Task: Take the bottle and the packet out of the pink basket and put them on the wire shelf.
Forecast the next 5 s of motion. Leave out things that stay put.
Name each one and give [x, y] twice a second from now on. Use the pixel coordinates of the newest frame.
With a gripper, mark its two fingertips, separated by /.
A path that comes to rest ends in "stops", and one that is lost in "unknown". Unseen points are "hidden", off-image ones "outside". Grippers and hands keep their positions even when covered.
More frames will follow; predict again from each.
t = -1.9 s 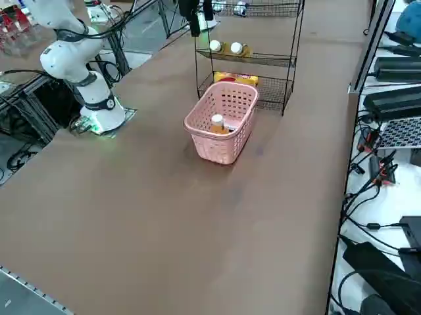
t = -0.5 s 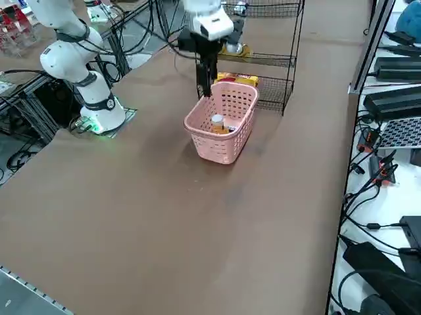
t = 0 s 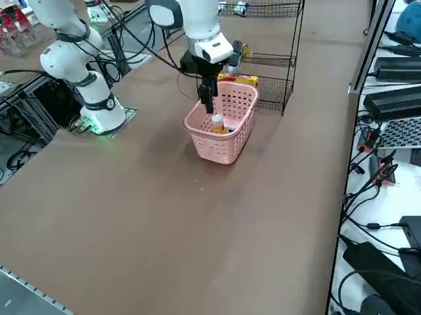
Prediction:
yellow drink bottle with white cap: [219, 133] [219, 133] [219, 133] [219, 133] [219, 133] [219, 133] [219, 133] [219, 133] [221, 125] [222, 109] [224, 93]
gripper: [210, 112]/[215, 95] [216, 122]/[219, 106] [218, 131]/[222, 115] [216, 133]/[221, 117] [214, 134]/[220, 118] [214, 136]/[220, 121] [214, 136]/[220, 122] [215, 135]/[219, 124] [216, 135]/[220, 125] [217, 120]/[221, 110] [219, 86]/[223, 75]

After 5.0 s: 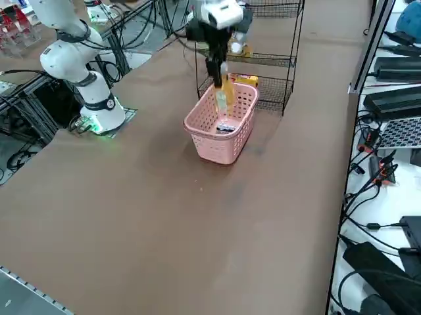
yellow drink bottle with white cap: [224, 93] [240, 73] [256, 54] [265, 42] [268, 39] [267, 41] [266, 43] hidden hidden hidden hidden
gripper: [219, 86]/[223, 75] [236, 60]/[240, 48] [253, 47]/[254, 32] [260, 45]/[261, 29] [262, 41]/[263, 25] [259, 44]/[259, 29] [256, 51]/[256, 36] [255, 53]/[255, 39] [259, 54]/[259, 40] [264, 55]/[265, 41] [264, 55]/[266, 41]

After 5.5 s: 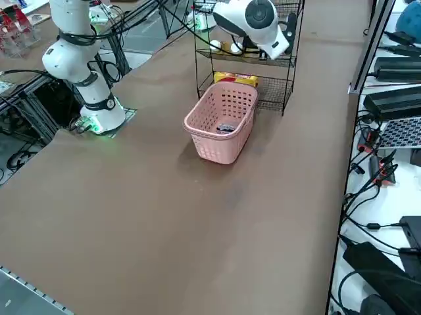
gripper: [266, 52]/[267, 38] [266, 53]/[267, 39] [265, 55]/[266, 42] [265, 55]/[266, 42] [265, 56]/[267, 41] [265, 56]/[267, 38] [265, 56]/[268, 38] [267, 55]/[269, 36] [266, 55]/[267, 35] [259, 71]/[258, 52] [245, 93]/[244, 73]

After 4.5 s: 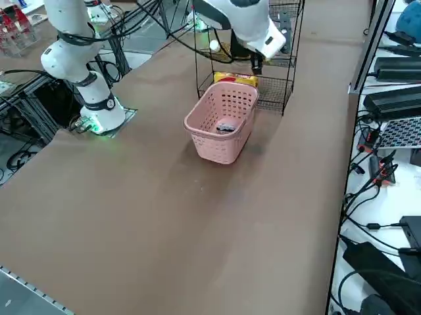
gripper: [259, 71]/[258, 52] [245, 93]/[244, 73] [230, 106]/[232, 86] [222, 106]/[229, 90] [224, 109]/[232, 93] [222, 117]/[230, 103] [221, 121]/[228, 107] [220, 124]/[227, 111] [220, 127]/[227, 114] [221, 130]/[228, 116] [221, 132]/[228, 118]

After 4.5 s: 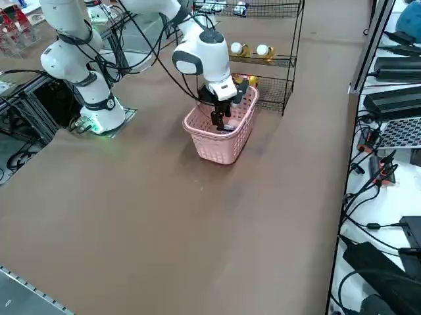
small blue and white packet: [226, 129] [226, 129] [226, 129] [226, 129] [226, 129] [226, 129] [227, 128] [227, 127] [228, 127] [225, 115] [223, 103]
gripper: [221, 130]/[228, 116] [221, 132]/[228, 118] [222, 133]/[228, 120] [222, 135]/[228, 121] [222, 135]/[228, 122] [222, 136]/[228, 123] [223, 136]/[228, 124] [224, 134]/[228, 127] [225, 133]/[228, 126] [223, 124]/[227, 117] [216, 110]/[219, 103]

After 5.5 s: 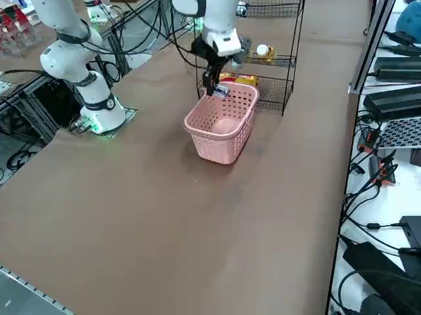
small blue and white packet: [220, 91] hidden hidden hidden hidden hidden hidden hidden hidden hidden [265, 3]
gripper: [210, 93]/[214, 86] [216, 64]/[220, 56] [230, 23]/[232, 16] outside outside outside outside outside [268, 1]/[257, 2] [269, 4]/[258, 4] [271, 8]/[260, 9]

